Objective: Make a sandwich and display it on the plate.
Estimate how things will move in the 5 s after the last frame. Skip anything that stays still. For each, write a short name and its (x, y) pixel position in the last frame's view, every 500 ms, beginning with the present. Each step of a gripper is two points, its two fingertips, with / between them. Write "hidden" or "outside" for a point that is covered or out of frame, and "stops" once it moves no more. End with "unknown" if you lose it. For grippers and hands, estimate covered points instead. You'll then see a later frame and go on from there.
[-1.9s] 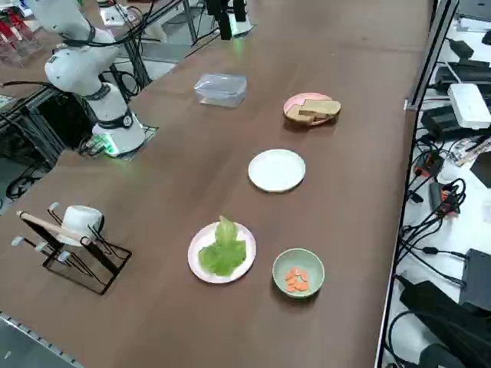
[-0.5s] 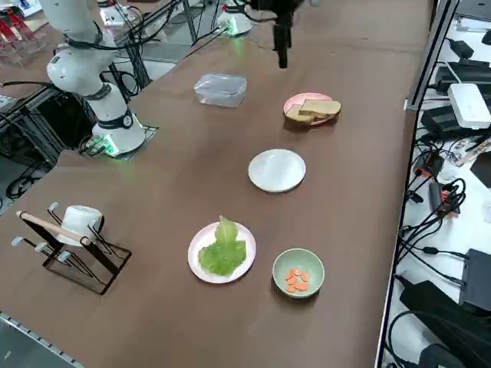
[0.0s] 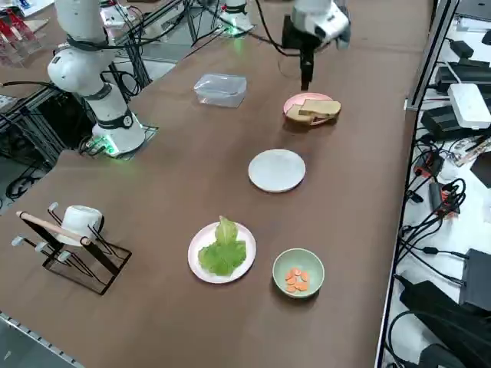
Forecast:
gripper: (304, 89)/(304, 67) (312, 104)/(310, 80) (327, 111)/(324, 86) (337, 117)/(334, 94) (336, 121)/(332, 100) (336, 124)/(333, 103) (338, 125)/(335, 104) (339, 122)/(336, 101) (337, 124)/(335, 104) stops

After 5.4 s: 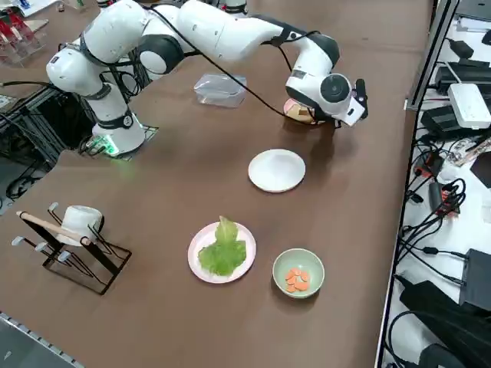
bread slice: (320, 110) (318, 109) (317, 108) (316, 106) (315, 105) (311, 107) (301, 119) (290, 131) (276, 139) (277, 143) (283, 146)
gripper: (336, 118)/(335, 110) (336, 114)/(335, 112) (334, 106)/(334, 104) (337, 96)/(336, 94) (341, 88)/(341, 86) (335, 109)/(335, 106) (329, 118)/(330, 116) (308, 136)/(310, 135) (279, 147)/(281, 145) (282, 144)/(283, 142) (290, 152)/(292, 150)

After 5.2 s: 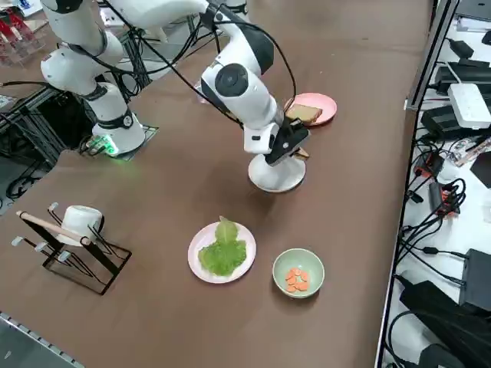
bread slice: (285, 148) (284, 154) (283, 159) (282, 164) (280, 167) (279, 168) (278, 168) (277, 169) hidden hidden hidden
gripper: (293, 153)/(295, 152) (295, 157)/(297, 155) (290, 167)/(292, 165) (290, 168)/(292, 166) (288, 170)/(293, 166) (281, 175)/(302, 158) (277, 178)/(299, 156) (275, 205)/(295, 179) (291, 241)/(298, 212) (299, 265)/(298, 237) (299, 267)/(298, 256)

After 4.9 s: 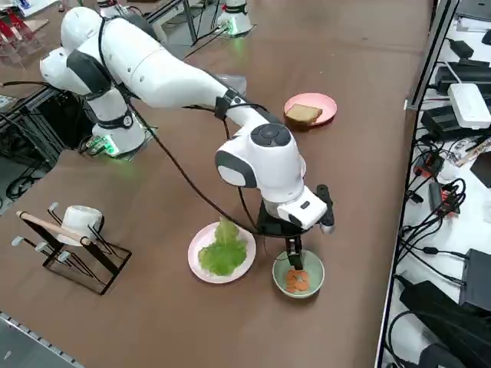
green bowl: (298, 274) (299, 249) (299, 225) (295, 164) (290, 150) (284, 136) (283, 139) (282, 142) (281, 145) stops
orange carrot slices: (296, 280) (296, 256) (296, 232) (292, 173) (287, 159) (282, 144) (282, 147) (283, 150) (284, 153) (283, 159) (281, 162)
gripper: (299, 268)/(298, 251) (298, 261)/(298, 260) (300, 210)/(300, 209) (300, 150)/(301, 149) (297, 130)/(297, 129) (292, 119)/(293, 118) (292, 121)/(292, 120) (289, 124)/(290, 123) (287, 129)/(287, 128) stops

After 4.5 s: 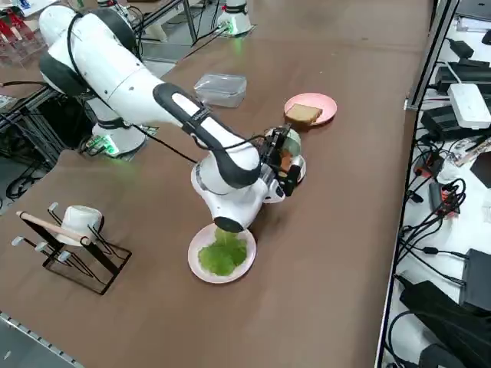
green bowl: (280, 146) (279, 147) (278, 147) (283, 162) (295, 191) (303, 234) (304, 257) (303, 273) (303, 277) stops
gripper: (287, 129)/(287, 128) (285, 128)/(286, 127) (282, 127)/(283, 126) (283, 143)/(283, 142) (296, 169)/(296, 168) (302, 219)/(302, 218) (302, 253)/(302, 252) (302, 263)/(301, 261) (301, 271)/(299, 252) (274, 251)/(273, 222) (228, 256)/(229, 227)

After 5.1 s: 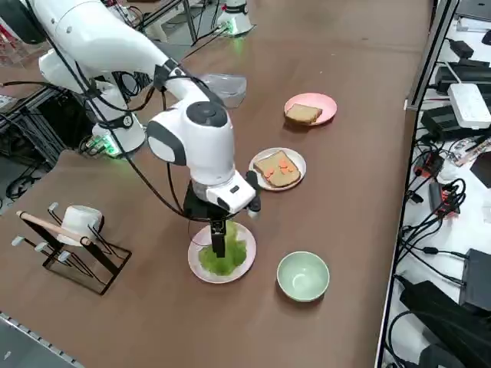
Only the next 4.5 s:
green lettuce leaf: (222, 250) (222, 250) (222, 250) (222, 250) (218, 254) (213, 258) (245, 212) (270, 181) (286, 166) (298, 155)
gripper: (222, 256)/(222, 228) (214, 256)/(213, 230) (216, 258)/(213, 237) (214, 262)/(212, 243) (211, 260)/(211, 254) (204, 262)/(204, 261) (233, 217)/(233, 216) (268, 176)/(267, 175) (290, 163)/(289, 162) (291, 160)/(291, 159)

